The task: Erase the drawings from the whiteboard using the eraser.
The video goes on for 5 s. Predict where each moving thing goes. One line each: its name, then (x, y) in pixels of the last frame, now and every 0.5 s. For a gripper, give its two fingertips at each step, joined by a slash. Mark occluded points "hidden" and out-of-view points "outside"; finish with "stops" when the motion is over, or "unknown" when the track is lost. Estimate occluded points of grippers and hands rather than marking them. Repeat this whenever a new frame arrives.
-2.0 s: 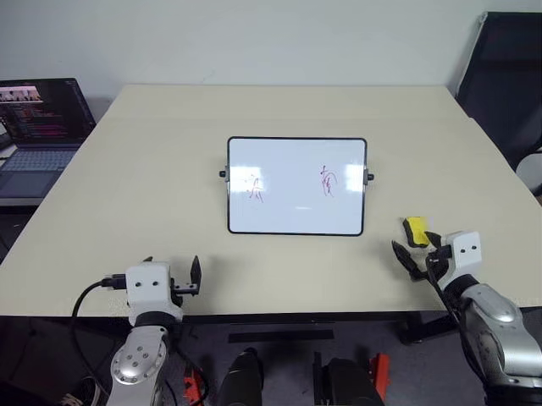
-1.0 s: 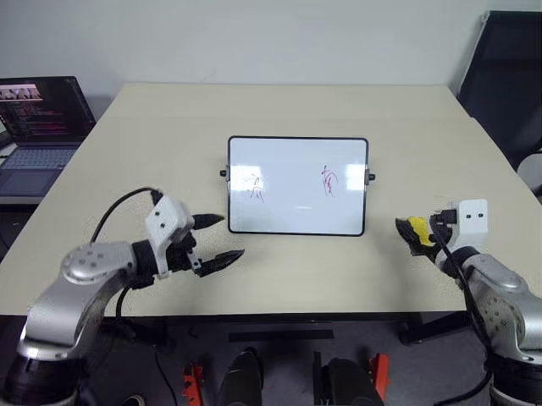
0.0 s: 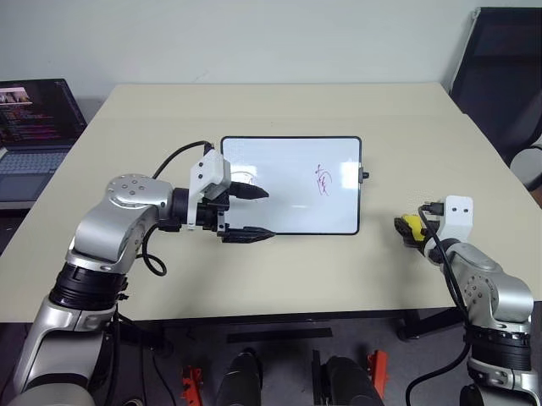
yellow and black eraser: (412, 228) (383, 207) (347, 180) (327, 168) (312, 194) (323, 163) (322, 178) (327, 195) (329, 187) (331, 179) (337, 183)
left gripper: (270, 195)/(277, 233) (257, 190)/(267, 226) (245, 185)/(259, 217) (247, 186)/(262, 218) (245, 192)/(262, 221) (241, 201)/(258, 230) (243, 202)/(259, 231) (245, 201)/(261, 231) (247, 201)/(263, 230) (248, 200)/(264, 229) (250, 200)/(267, 228)
right gripper: (395, 218)/(423, 217) (369, 202)/(391, 198) (332, 180)/(355, 173) (316, 171)/(336, 162) (304, 200)/(319, 188) (315, 169)/(329, 157) (316, 184)/(329, 172) (321, 202)/(333, 189) (322, 194)/(335, 180) (324, 186)/(336, 172) (330, 189)/(343, 176)

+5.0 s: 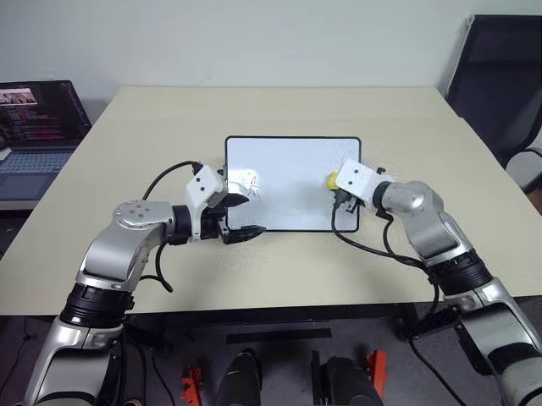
yellow and black eraser: (337, 183) (323, 190) (282, 190) (245, 180) hidden hidden hidden hidden hidden hidden hidden
left gripper: (250, 200)/(267, 228) (238, 200)/(257, 228) (187, 203)/(214, 225) (177, 204)/(204, 225) (179, 203)/(206, 225) (181, 202)/(208, 224) (184, 201)/(209, 224) (186, 202)/(211, 225) (185, 199)/(211, 222) (177, 188)/(204, 212) (178, 195)/(205, 218)
right gripper: (330, 189)/(343, 176) (315, 196)/(329, 182) (270, 195)/(286, 179) (240, 188)/(249, 172) (241, 190)/(248, 174) (243, 192)/(248, 175) (249, 186)/(250, 168) (246, 200)/(248, 183) (242, 196)/(244, 179) (236, 190)/(239, 173) (241, 209)/(241, 191)

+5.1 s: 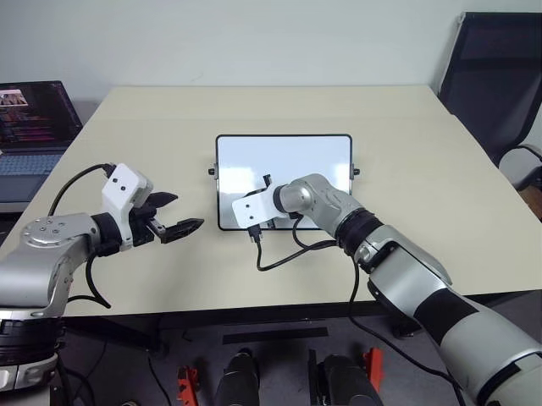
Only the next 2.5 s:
yellow and black eraser: hidden hidden (319, 194) (360, 202) (397, 217) (395, 213)
left gripper: (179, 197)/(205, 220) (204, 203)/(226, 229) (231, 207)/(248, 236) (287, 205)/(297, 239) (330, 201)/(333, 237) (329, 203)/(332, 239)
right gripper: (242, 213)/(242, 195) (270, 209)/(275, 192) (301, 203)/(311, 187) (351, 204)/(368, 193) (386, 212)/(406, 209) (384, 208)/(404, 205)

